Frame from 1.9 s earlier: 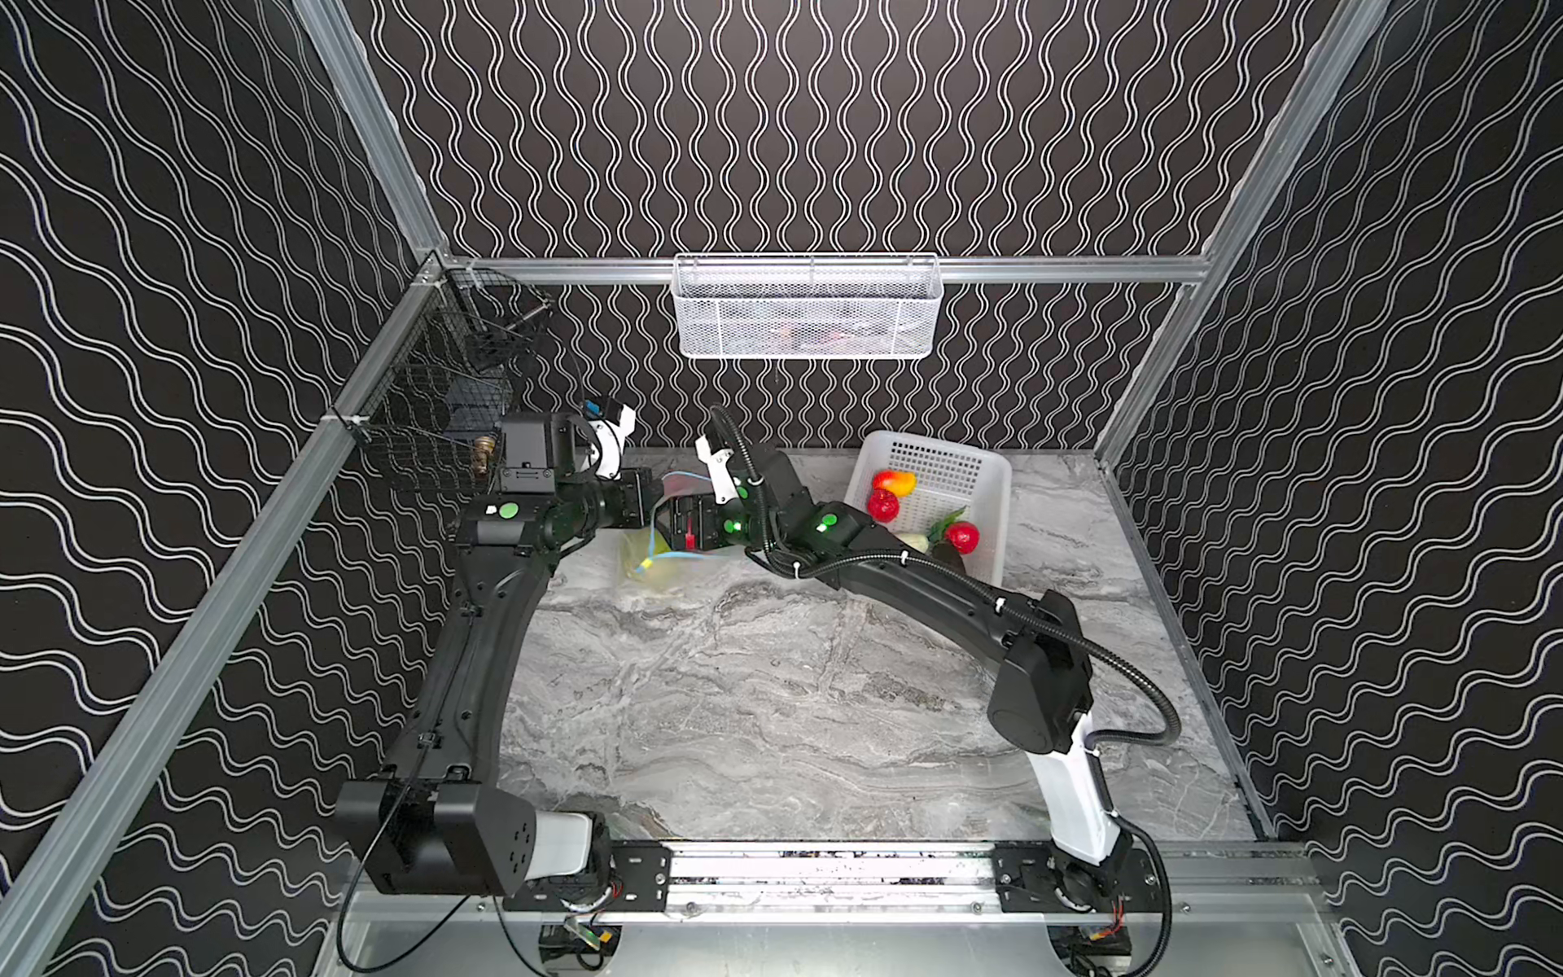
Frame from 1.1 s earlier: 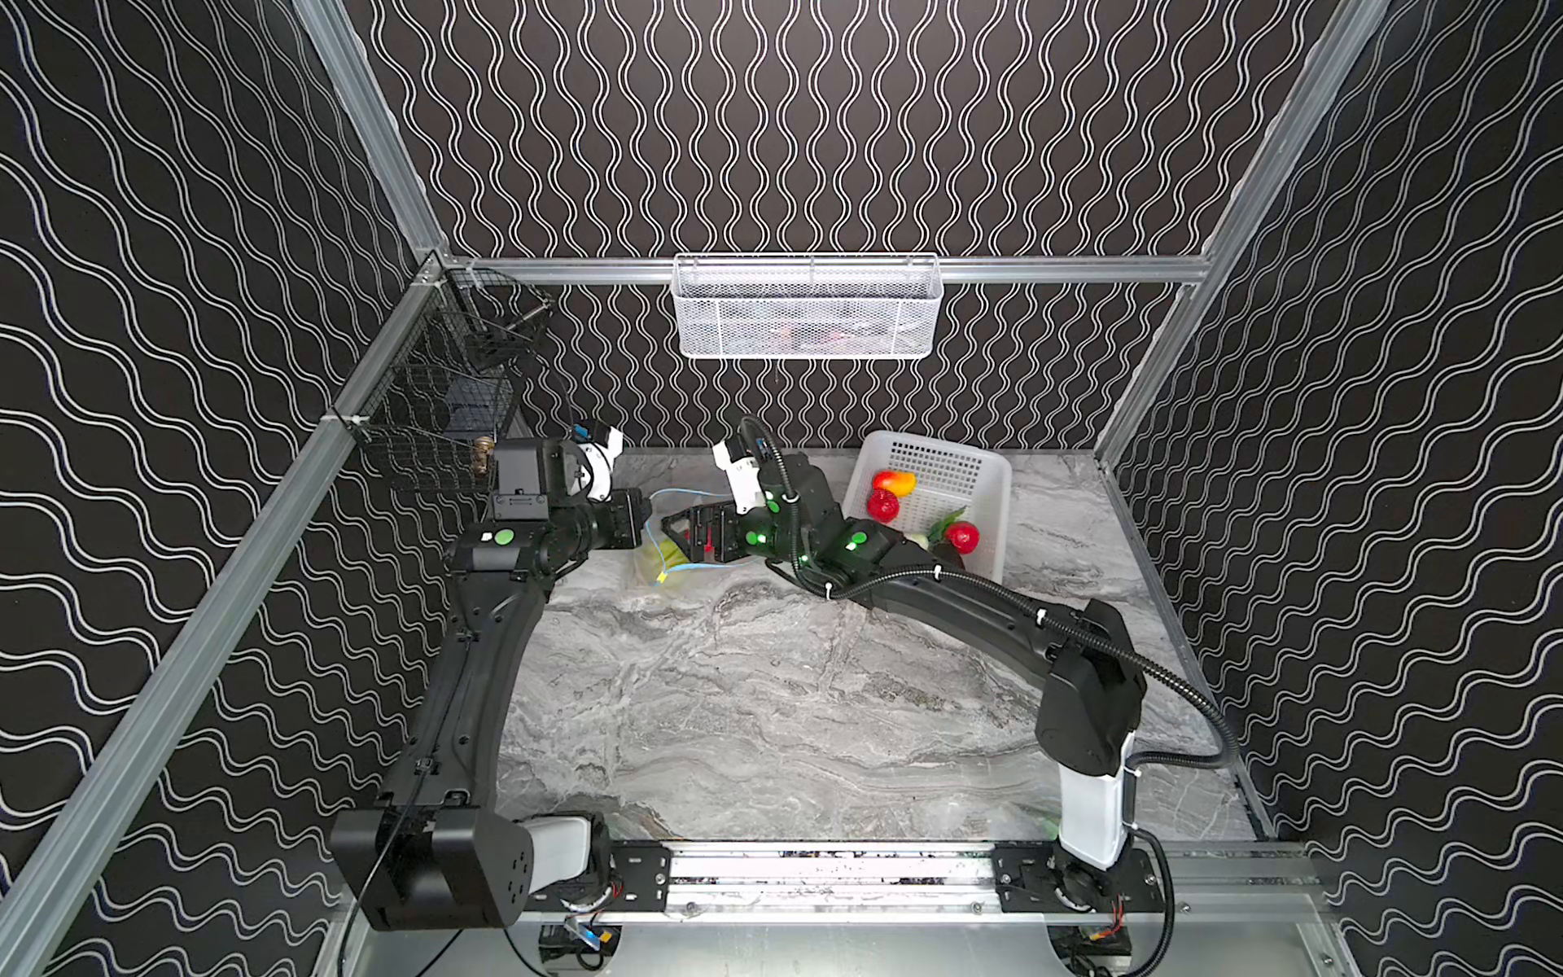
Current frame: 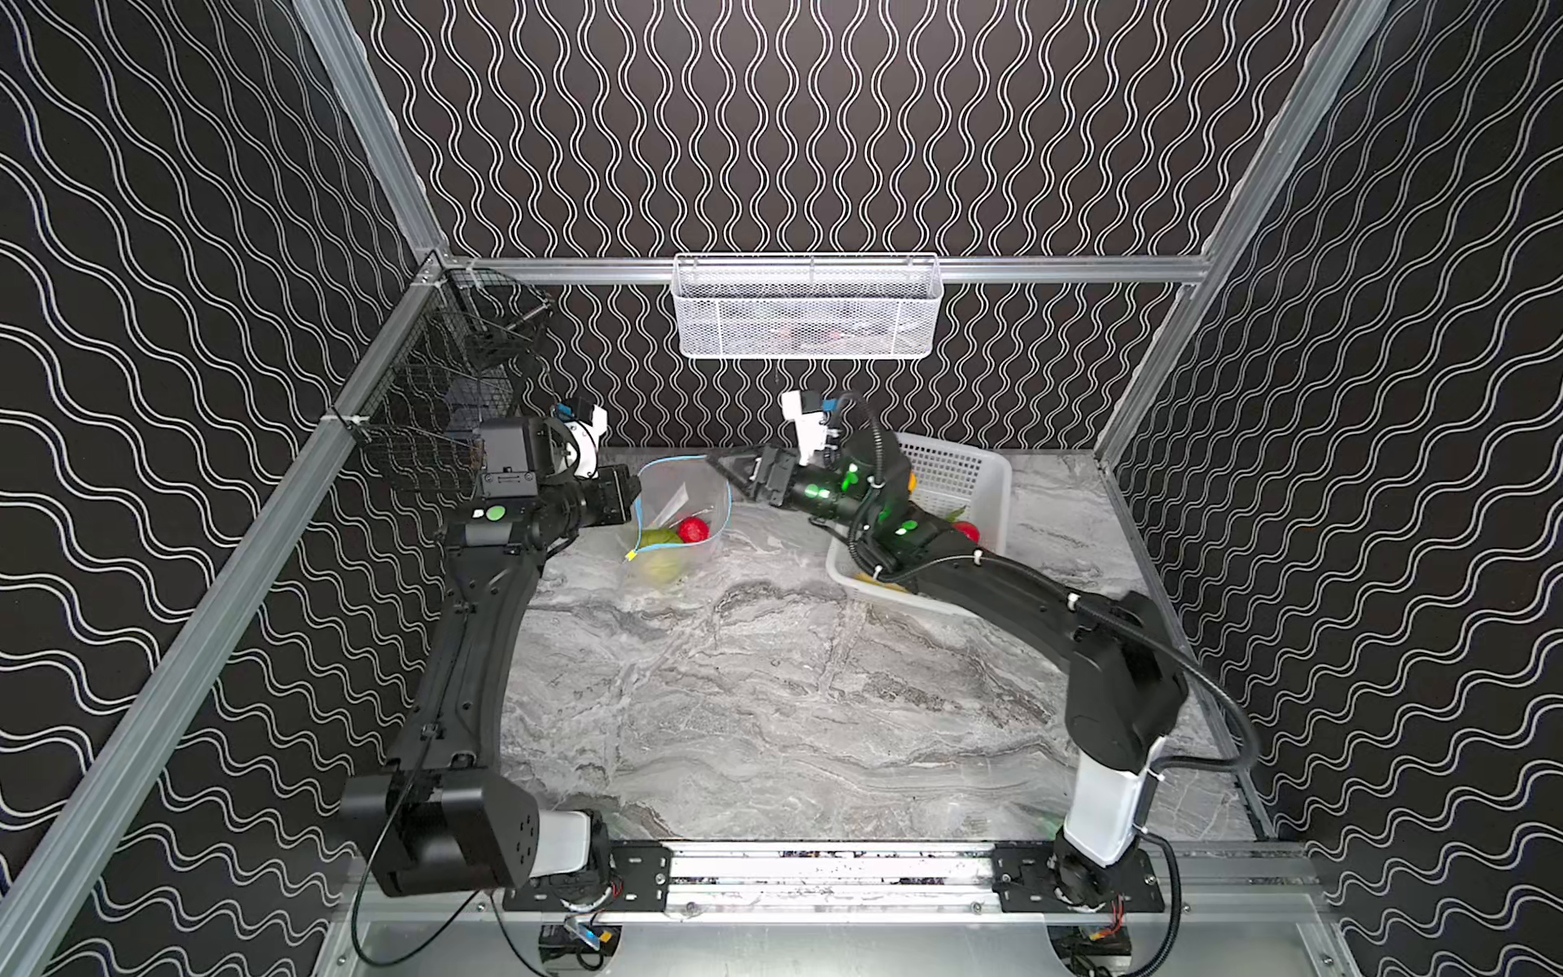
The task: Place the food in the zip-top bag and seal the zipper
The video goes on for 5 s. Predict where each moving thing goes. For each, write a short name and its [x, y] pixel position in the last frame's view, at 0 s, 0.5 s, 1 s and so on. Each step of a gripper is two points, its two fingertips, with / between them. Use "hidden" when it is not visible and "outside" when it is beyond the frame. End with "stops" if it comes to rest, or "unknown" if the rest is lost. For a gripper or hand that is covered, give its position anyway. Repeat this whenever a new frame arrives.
robot's right gripper: [710, 459]/[734, 464] [778, 444]/[812, 451] [816, 443]/[863, 454] [847, 442]/[897, 455] [872, 464]/[922, 478] [876, 489]/[925, 502] [875, 499]/[924, 510] [871, 485]/[915, 497] [870, 498]/[909, 508] stops

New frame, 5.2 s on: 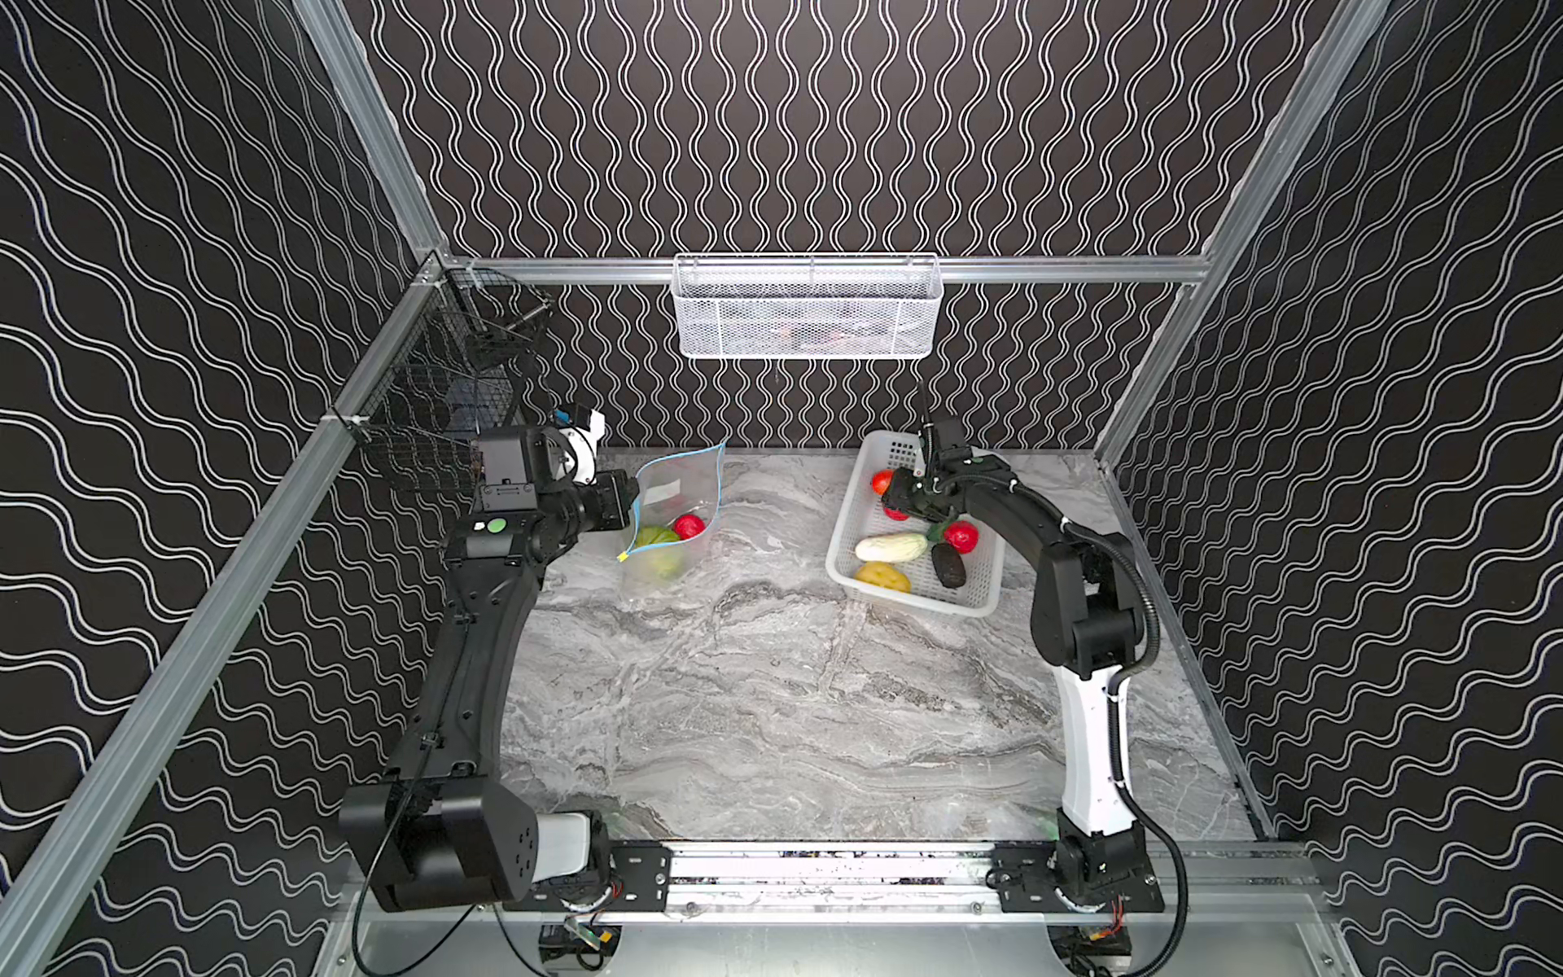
red round fruit: [896, 506] [891, 498] [879, 484] [845, 469] [808, 458] [762, 454] [724, 468] [692, 478] [684, 471] [681, 459] [699, 456]
robot's right gripper: [883, 499]/[907, 505] [878, 489]/[900, 497] [868, 474]/[889, 482] [829, 464]/[850, 469] [792, 457]/[814, 459] [747, 455]/[769, 453] [680, 481]/[704, 474] [677, 488]/[709, 478] [668, 484]/[715, 467] [659, 467]/[713, 446] [685, 465]/[739, 445]

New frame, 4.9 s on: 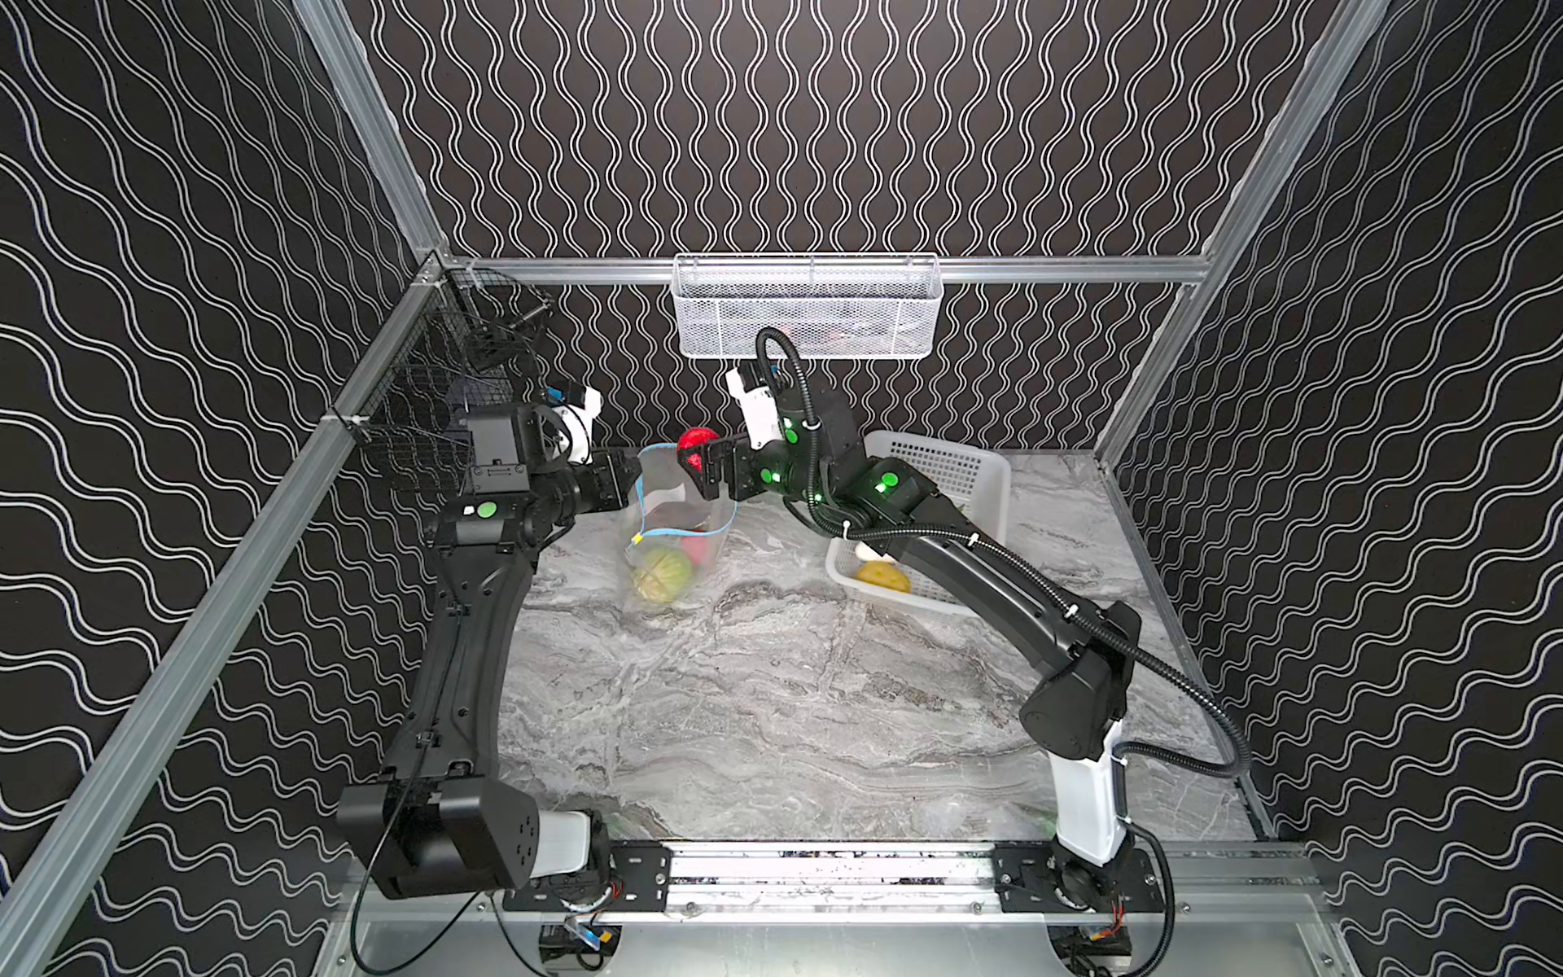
clear zip-top bag: [672, 528] [678, 528] [683, 531] [683, 531] [677, 523] [666, 510] [653, 500] [657, 508] stops
green cabbage: [662, 574] [666, 579] [672, 585] [670, 586] [663, 583] [654, 573] [638, 562] stops
red round fruit: [699, 449] [703, 480] [722, 505] [703, 546] [684, 578] [674, 571] [656, 561] [662, 565] stops
robot's left gripper: [639, 467]/[639, 467] [642, 466]/[642, 466] [642, 470]/[642, 470] [639, 469]/[640, 469] [634, 462]/[634, 462] [623, 447]/[623, 447] [607, 432]/[607, 432] [633, 464]/[633, 464] [642, 448]/[642, 448] [634, 464]/[634, 464] [635, 473]/[635, 473]
robot's right gripper: [680, 460]/[735, 440] [686, 489]/[734, 472] [705, 515]/[747, 501] [739, 503]/[775, 493] [760, 481]/[797, 472] [764, 459]/[808, 458] [811, 445]/[859, 458] [856, 445]/[902, 470] [888, 465]/[930, 496] [887, 463]/[920, 497] [890, 463]/[916, 496]

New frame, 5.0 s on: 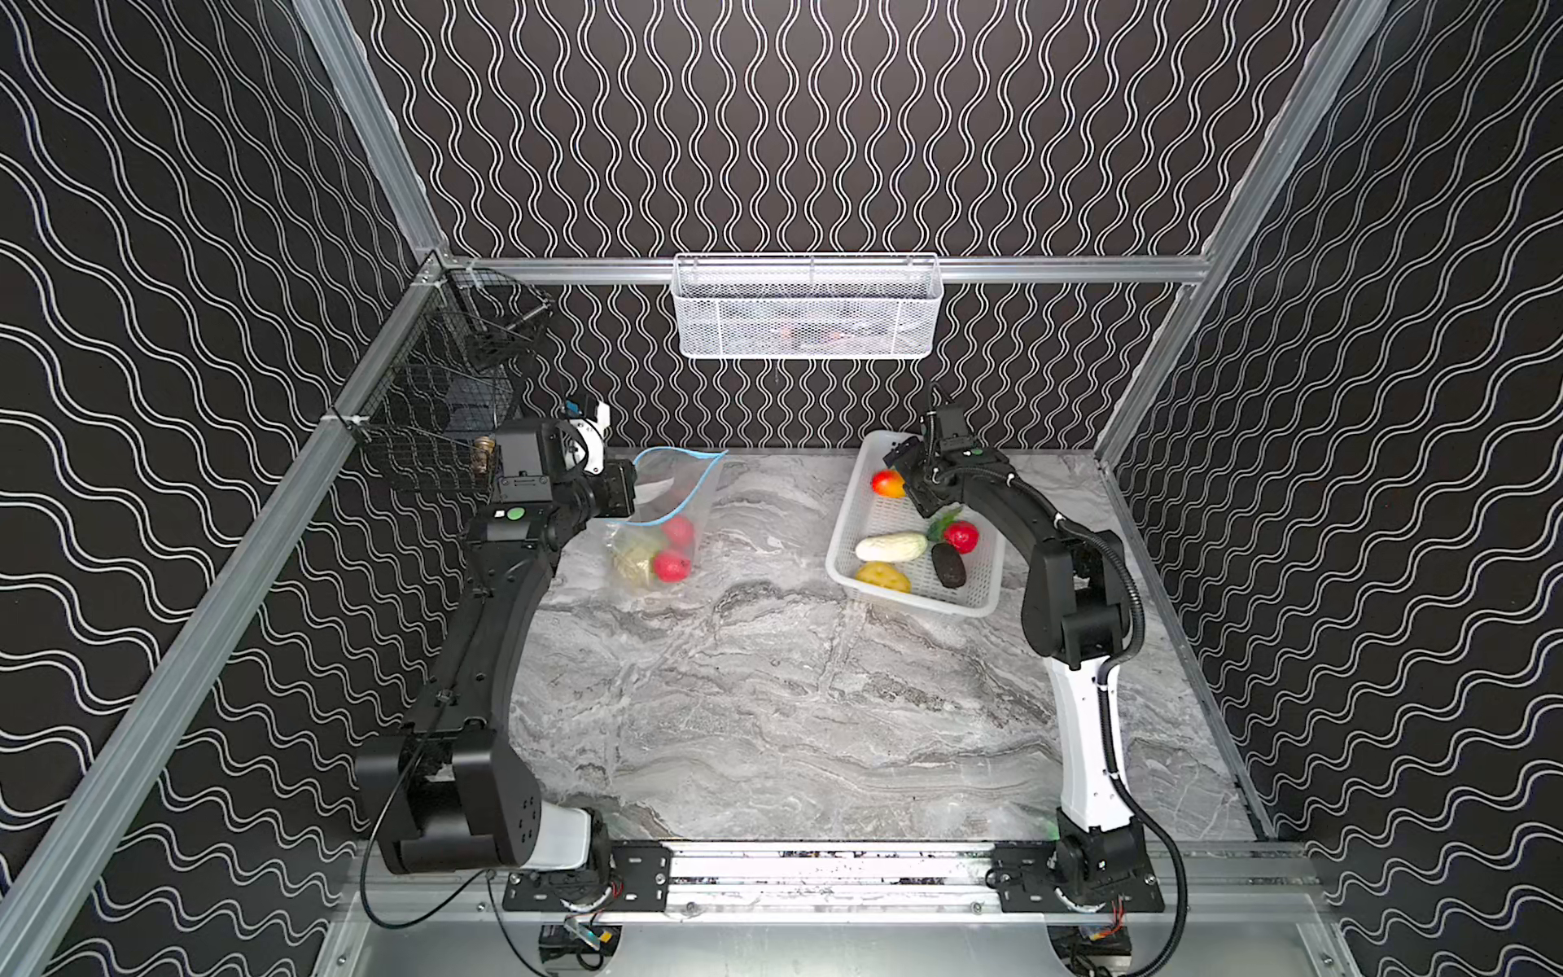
white plastic basket: [921, 523] [921, 523] [921, 523] [921, 523] [921, 523] [923, 523] [932, 531] [941, 539] stops
yellow potato: [884, 579] [884, 579] [884, 579] [884, 579] [884, 579] [886, 579] [897, 592] [916, 604] stops

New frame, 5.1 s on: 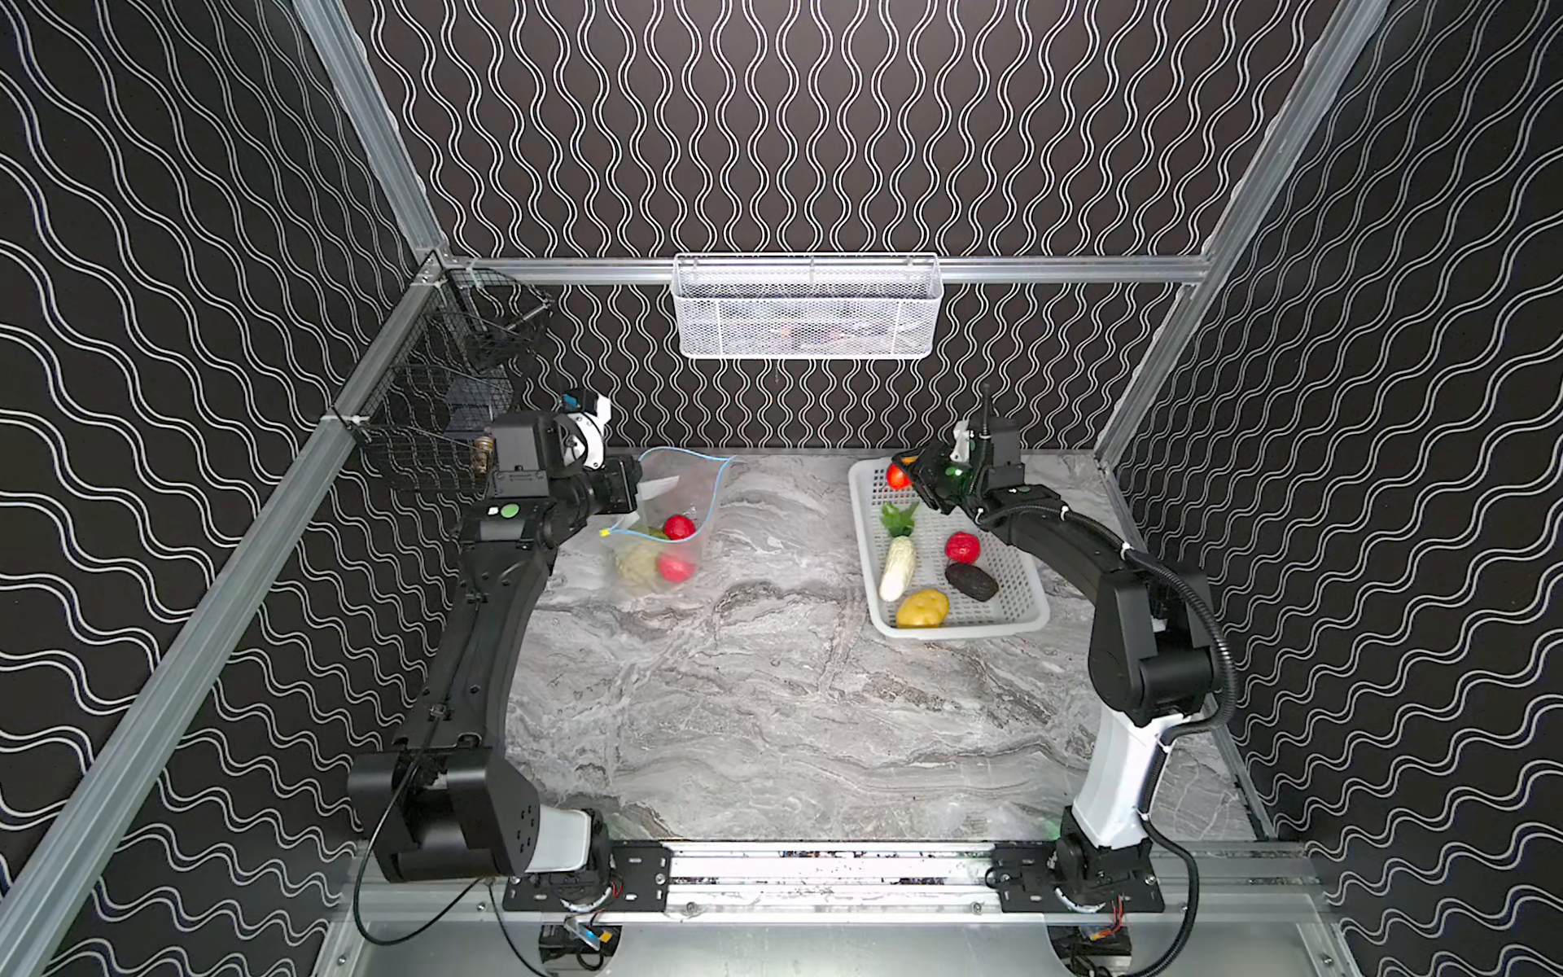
orange-red mango: [906, 471] [894, 462] [868, 446] [841, 430] [798, 431] [760, 443] [733, 464] [709, 483] [690, 506] [689, 551] [691, 547]
robot's right gripper: [895, 459]/[907, 474] [882, 455]/[893, 468] [857, 436]/[868, 446] [824, 423]/[836, 430] [777, 431]/[790, 432] [740, 443]/[755, 442] [711, 466]/[727, 463] [694, 487]/[713, 481] [677, 494]/[699, 484] [669, 496]/[711, 476] [683, 470]/[736, 447]

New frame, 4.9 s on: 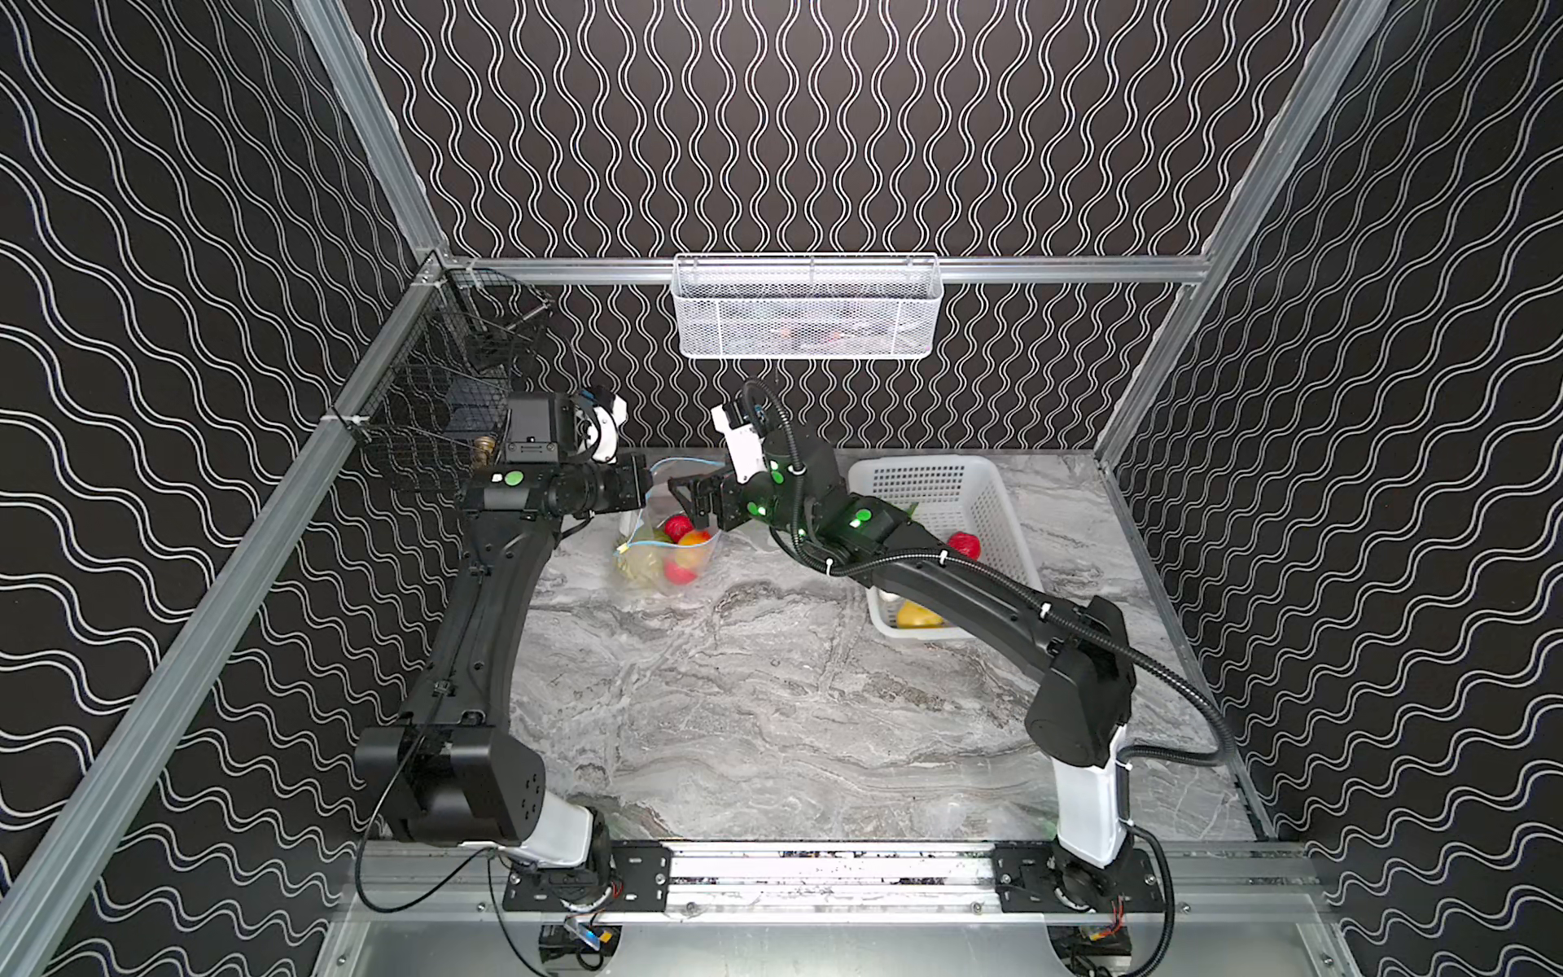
robot's right gripper: [672, 485]/[724, 460] [749, 437]/[799, 430] [775, 434]/[828, 432] [774, 443]/[828, 443] [796, 472]/[850, 477] [823, 478]/[878, 490] [861, 517]/[919, 527] [862, 561]/[919, 569] [877, 534]/[934, 546] [939, 523]/[996, 536] [947, 534]/[998, 543]

